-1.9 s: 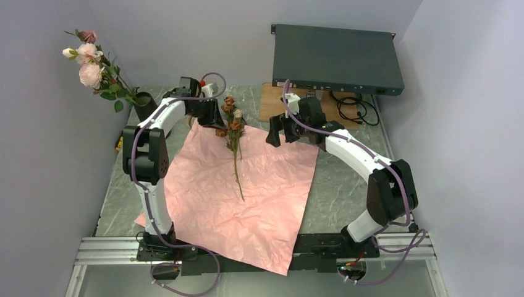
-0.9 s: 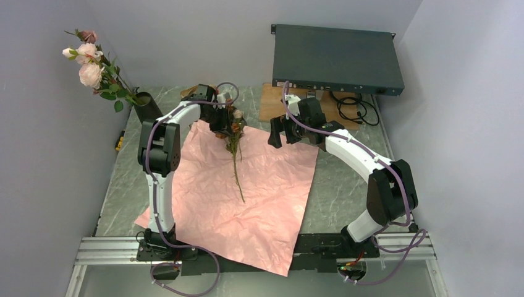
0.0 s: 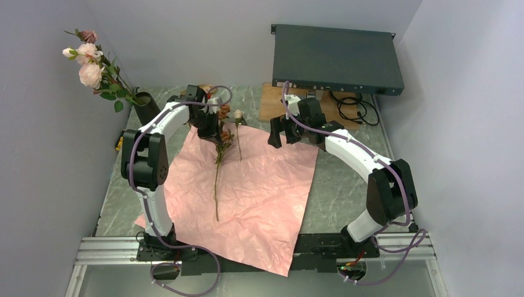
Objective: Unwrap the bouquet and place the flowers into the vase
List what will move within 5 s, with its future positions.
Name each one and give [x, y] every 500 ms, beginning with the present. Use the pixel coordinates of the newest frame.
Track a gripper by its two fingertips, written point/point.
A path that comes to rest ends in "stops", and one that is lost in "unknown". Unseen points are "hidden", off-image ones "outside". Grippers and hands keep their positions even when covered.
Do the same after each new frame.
orange rose spray with long stem: [219, 153] [216, 160] [216, 153] [199, 118] [165, 53] [133, 39] [107, 42] [122, 53] [136, 67] [134, 65] [133, 64]
robot's left gripper: [222, 143]/[222, 143] [215, 150]/[224, 150] [218, 147]/[218, 147] [211, 104]/[211, 104] [163, 39]/[163, 39] [131, 18]/[131, 18] [113, 29]/[113, 29] [137, 53]/[137, 53] [147, 78]/[150, 79] [134, 75]/[153, 81] [144, 89]/[165, 95]

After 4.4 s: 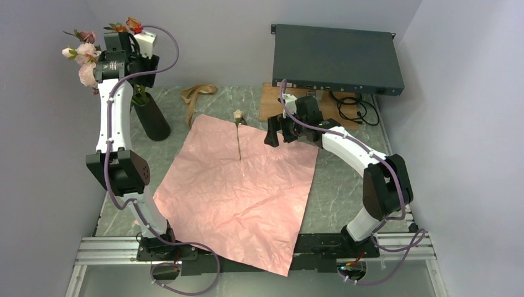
small cream rose with short stem: [238, 130] [238, 130] [238, 130] [238, 130] [238, 130] [238, 130] [237, 130] [232, 127] [190, 73] [151, 55] [140, 61]
robot's left gripper: [135, 74]/[152, 80] [140, 88]/[161, 94] [210, 107]/[219, 110] [229, 122]/[237, 121] [233, 124]/[236, 124] [236, 124]/[239, 124] [238, 127]/[239, 127] [234, 122]/[234, 122] [190, 72]/[190, 72] [149, 54]/[149, 54] [132, 57]/[132, 57]

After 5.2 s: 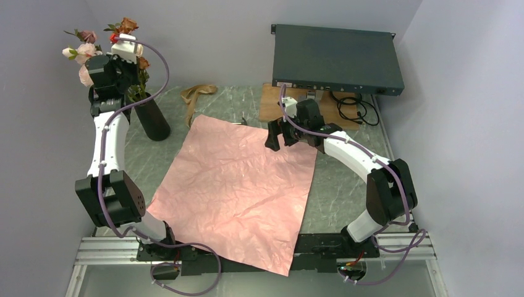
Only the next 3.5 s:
small cream rose with short stem: [142, 67] [149, 86] [152, 97] [152, 100] [152, 100] hidden hidden [152, 100]
robot's left gripper: [135, 62]/[135, 62] [139, 75]/[141, 75] [138, 95]/[148, 95] [135, 96]/[154, 96] [144, 102]/[167, 102] [177, 121]/[195, 125] [185, 146]/[205, 153] [170, 155]/[192, 163]
robot's right gripper: [266, 144]/[283, 135] [266, 144]/[283, 136] [266, 145]/[283, 136] [266, 145]/[283, 136] [269, 137]/[287, 126] [290, 135]/[312, 125] [325, 150]/[351, 145] [334, 158]/[361, 155]

